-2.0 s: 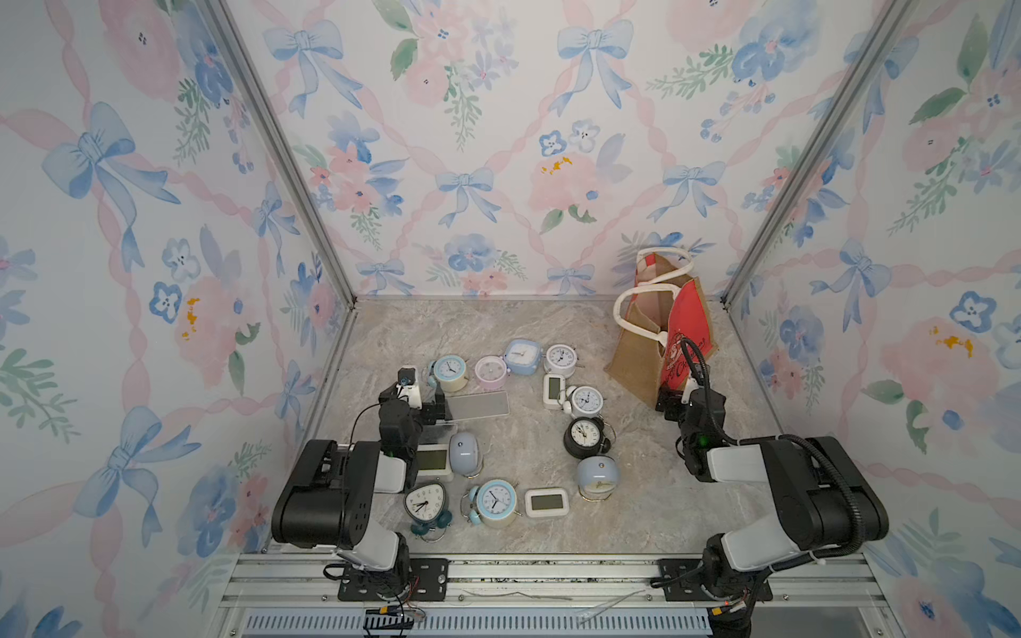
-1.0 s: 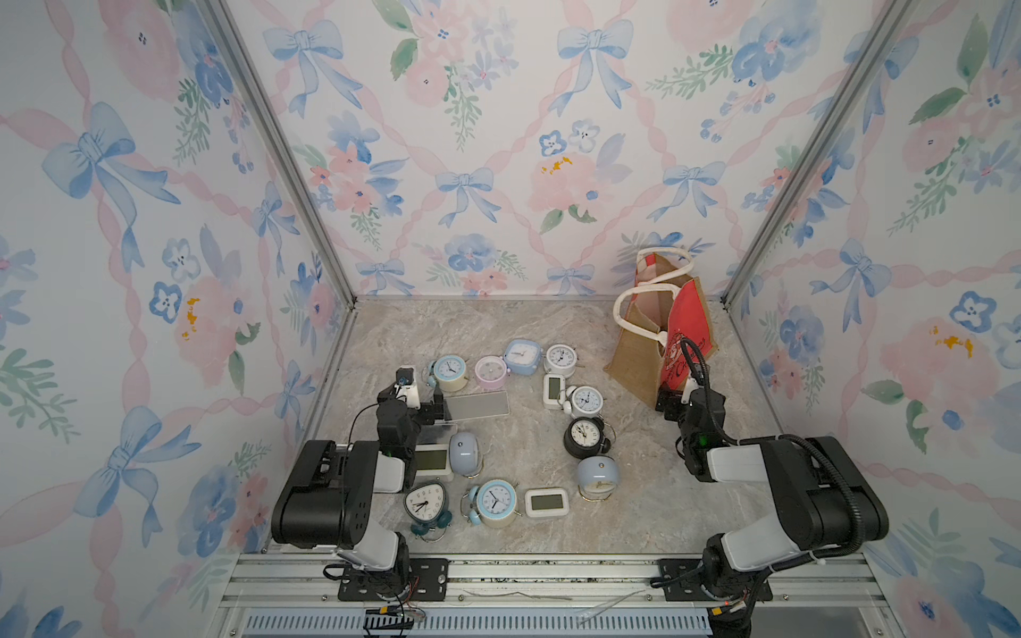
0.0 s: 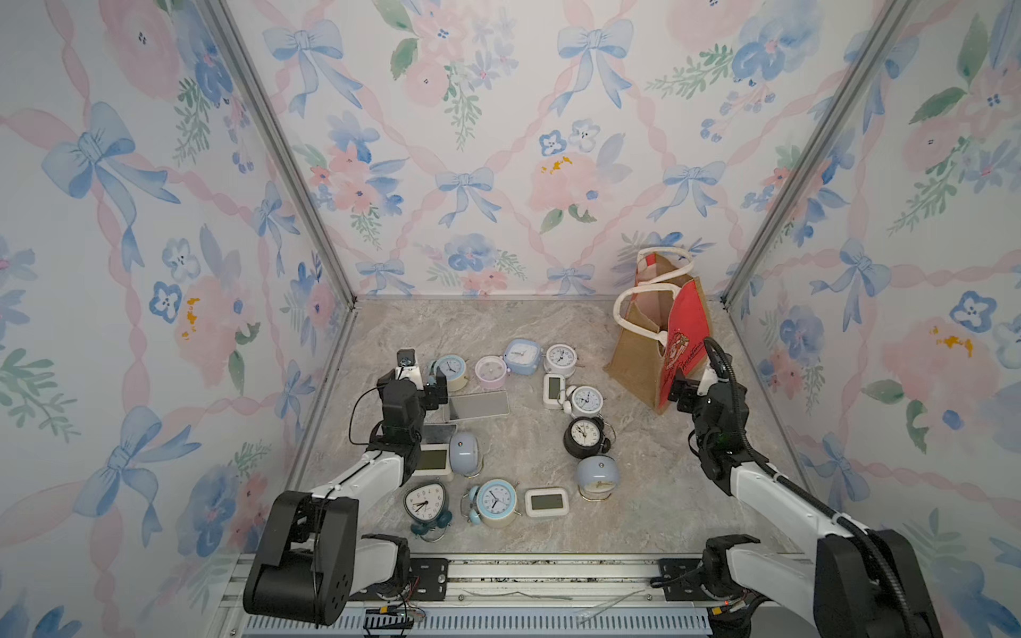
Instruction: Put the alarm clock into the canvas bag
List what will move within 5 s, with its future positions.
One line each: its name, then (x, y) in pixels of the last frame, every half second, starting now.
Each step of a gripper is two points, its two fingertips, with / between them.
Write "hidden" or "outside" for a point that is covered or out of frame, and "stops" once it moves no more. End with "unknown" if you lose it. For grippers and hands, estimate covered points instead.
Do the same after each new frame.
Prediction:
tan and red canvas bag: (662, 337) (662, 337) (662, 337) (662, 337) (664, 359) (672, 398) (679, 424) (686, 436) (641, 424) (613, 406) (618, 405)
black round alarm clock: (587, 435) (587, 435) (587, 435) (587, 435) (587, 435) (587, 435) (587, 435) (587, 435) (578, 436) (560, 436) (554, 435)
pale blue round alarm clock: (597, 477) (597, 477) (597, 477) (597, 477) (597, 477) (597, 477) (597, 477) (597, 477) (588, 475) (574, 471) (574, 471)
small white digital clock: (554, 389) (554, 389) (554, 389) (554, 389) (554, 389) (554, 389) (554, 389) hidden hidden (533, 387) (526, 384)
robot's left gripper: (398, 372)/(439, 371) (439, 342)/(478, 342) (492, 340)/(529, 346) (518, 340)/(555, 348) (549, 338)/(584, 349) (597, 339)/(628, 349) (626, 357)/(651, 364) (630, 388)/(631, 388) (577, 379)/(577, 379) (540, 370)/(541, 371) (567, 371)/(568, 371)
robot's right gripper: (682, 367)/(725, 374) (694, 339)/(739, 348) (668, 309)/(704, 317) (665, 314)/(681, 318) (689, 341)/(690, 341) (705, 387)/(705, 387) (707, 410)/(707, 410) (702, 419)/(702, 419) (646, 413)/(646, 413) (602, 401)/(603, 401) (657, 388)/(684, 390)

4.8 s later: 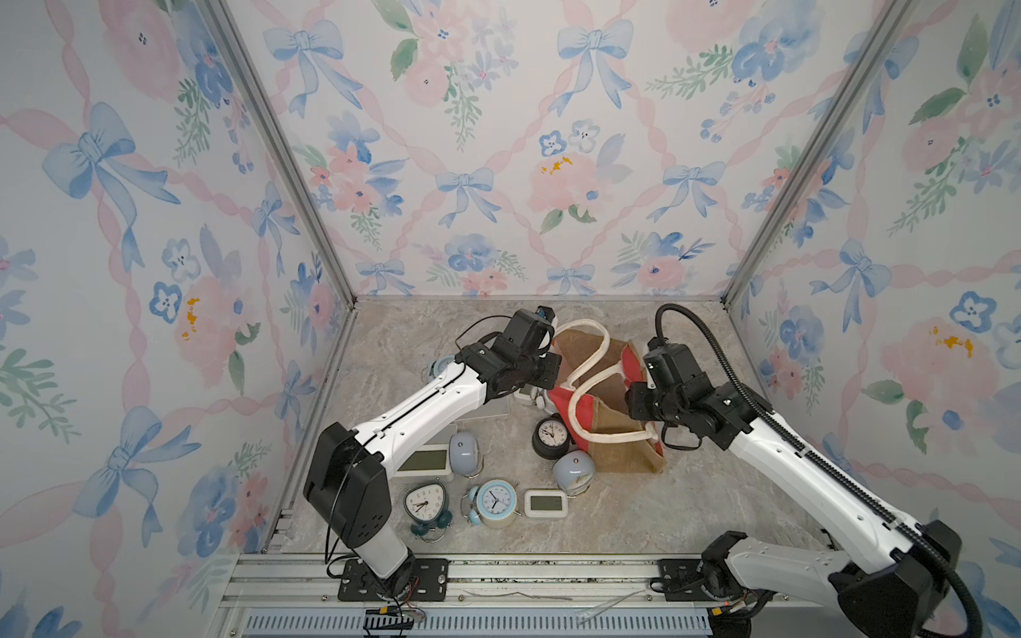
tan and red canvas bag: (611, 404) (628, 408) (636, 410) (638, 412) (642, 412) (646, 412) (651, 410) stops
robot's left gripper: (551, 367)/(552, 367) (577, 371)/(578, 371) (578, 371)/(579, 371) (580, 370)/(581, 371) (580, 371)/(581, 372) (581, 372)/(582, 372) (581, 371)/(582, 371) (577, 357)/(597, 364) (570, 355)/(591, 362) (565, 365)/(582, 371) (553, 367)/(567, 371)
robot's right gripper: (626, 393)/(642, 394) (650, 386)/(680, 382) (602, 417)/(617, 409) (598, 419)/(613, 410) (611, 415)/(627, 405) (679, 384)/(686, 383) (762, 387)/(807, 401) (695, 360)/(729, 370) (636, 355)/(662, 373) (620, 354)/(640, 374) (622, 338)/(639, 356)

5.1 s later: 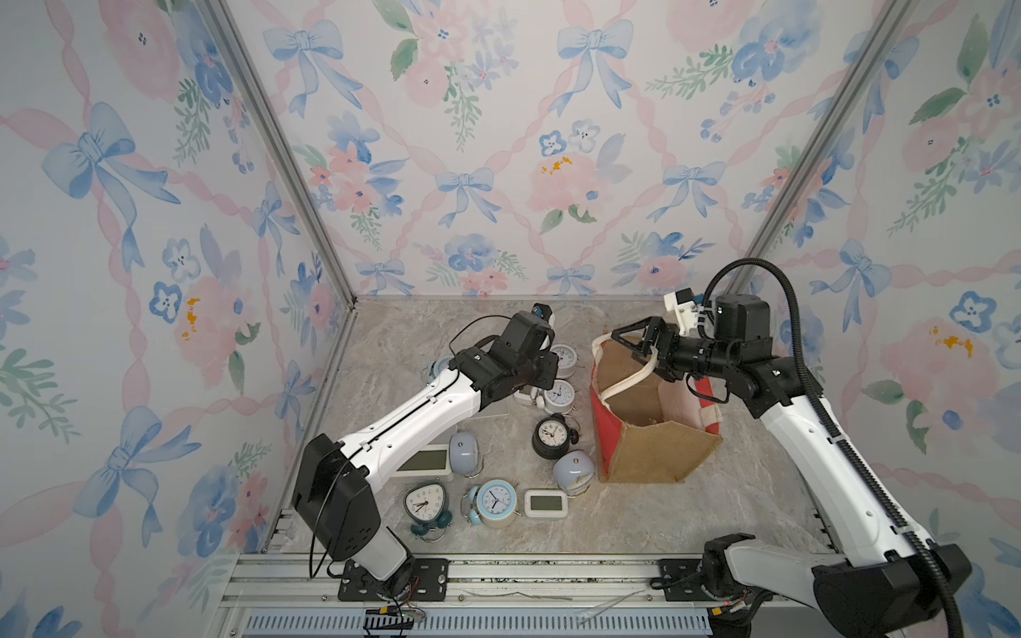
robot's left gripper: (541, 361)/(555, 365) (507, 354)/(525, 357) (505, 351)/(523, 354) (558, 360)/(576, 365) (545, 367)/(566, 372) (536, 383)/(567, 392) (545, 381)/(578, 390) (544, 389)/(576, 397) (546, 388)/(577, 396) (547, 387)/(574, 394) (535, 359)/(564, 364)
robot's right gripper: (615, 334)/(632, 351) (546, 347)/(575, 351) (547, 363)/(586, 355) (655, 348)/(699, 355) (690, 361)/(731, 373) (686, 366)/(727, 378) stops

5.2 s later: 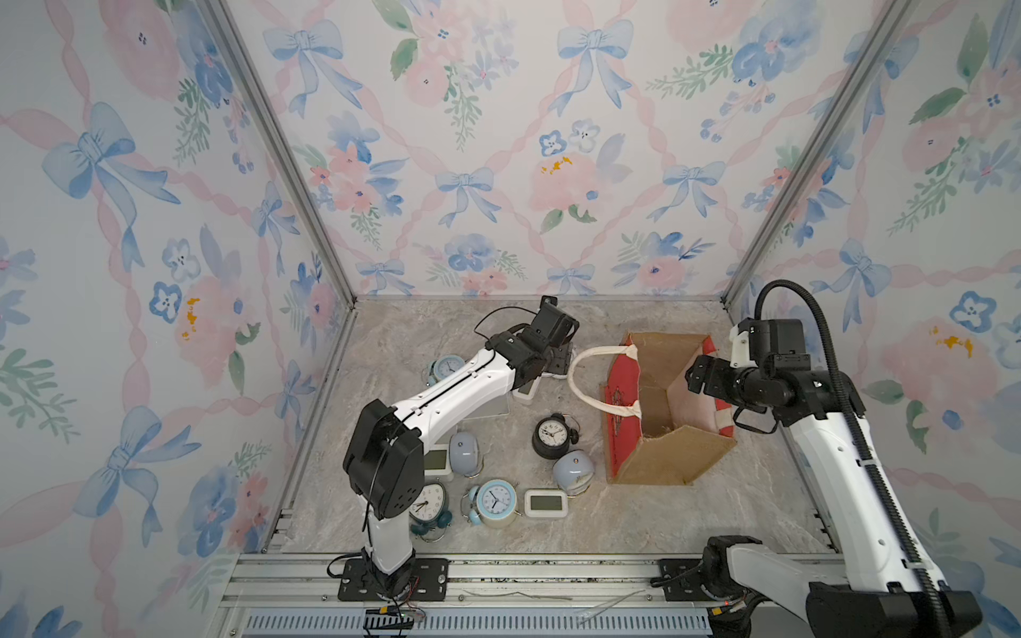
tan and red canvas bag: (667, 410) (666, 410) (664, 410) (656, 408) (649, 406) stops
robot's left gripper: (532, 349)/(562, 354) (493, 354)/(522, 356) (530, 338)/(561, 344) (576, 327)/(608, 337) (635, 340)/(666, 354) (632, 372)/(660, 386) (624, 391)/(649, 406) (621, 391)/(650, 408) (626, 379)/(660, 399) (634, 352)/(671, 371) (577, 338)/(615, 353)
robot's right gripper: (688, 372)/(729, 384) (702, 380)/(739, 392) (698, 397)/(706, 400) (669, 393)/(674, 394) (683, 396)/(687, 397) (686, 395)/(690, 396) stops

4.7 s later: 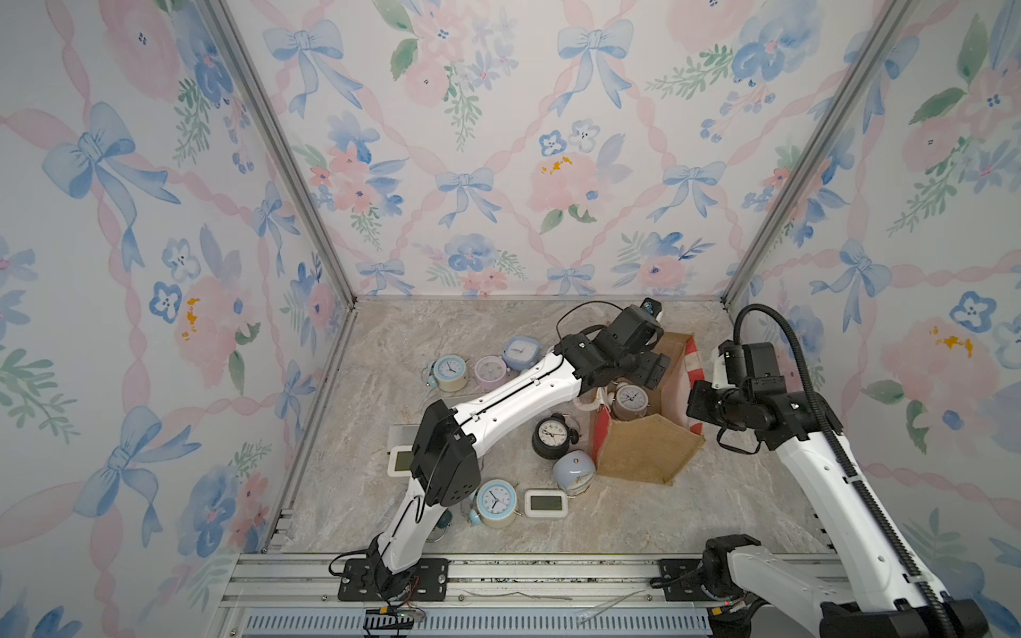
grey-blue oval alarm clock: hidden hidden (464, 453) (464, 453) (464, 453) (464, 453) (464, 453) (466, 452) (474, 447) (495, 425) (540, 373)
robot's left gripper: (623, 346)/(661, 365) (549, 336)/(588, 350) (490, 377)/(530, 385) (447, 418)/(488, 420) (439, 450)/(479, 449) (453, 451)/(485, 449) (457, 453)/(488, 451) (465, 458)/(494, 458) (470, 453)/(496, 454) (481, 426)/(507, 426) (517, 368)/(544, 370)

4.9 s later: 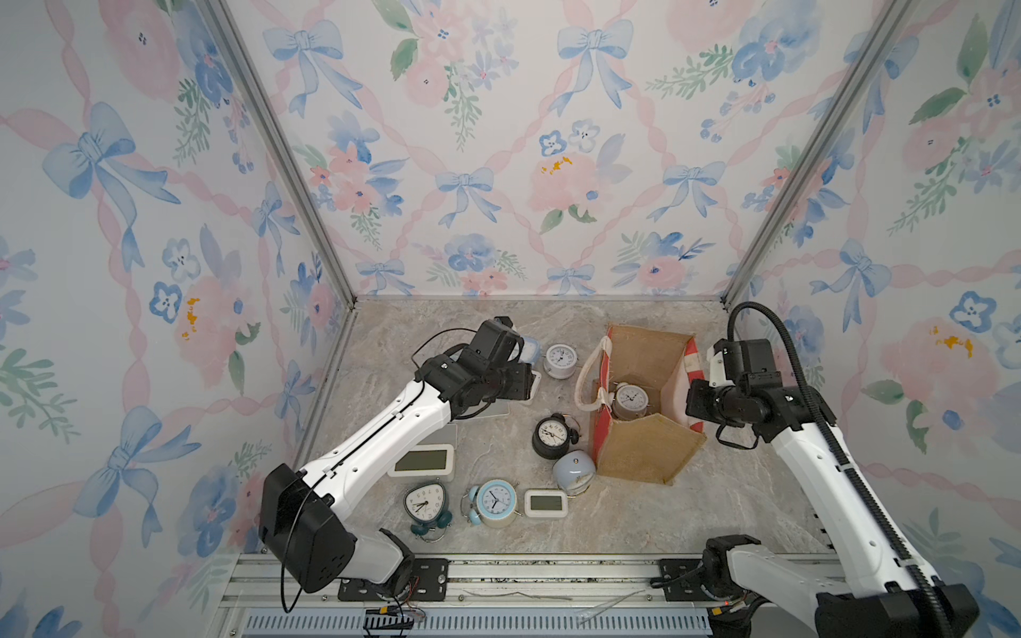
grey-blue oval alarm clock: (526, 376) (592, 358) (657, 340) hidden hidden hidden hidden hidden hidden hidden (656, 383)
robot's left gripper: (505, 379)/(532, 381) (577, 344)/(605, 350) (643, 346)/(671, 355) (648, 363)/(675, 370) (644, 384)/(669, 390) (645, 387)/(670, 393) (638, 387)/(674, 396) (639, 381)/(678, 390) (642, 358)/(682, 368) (621, 340)/(663, 351) (548, 332)/(588, 338)

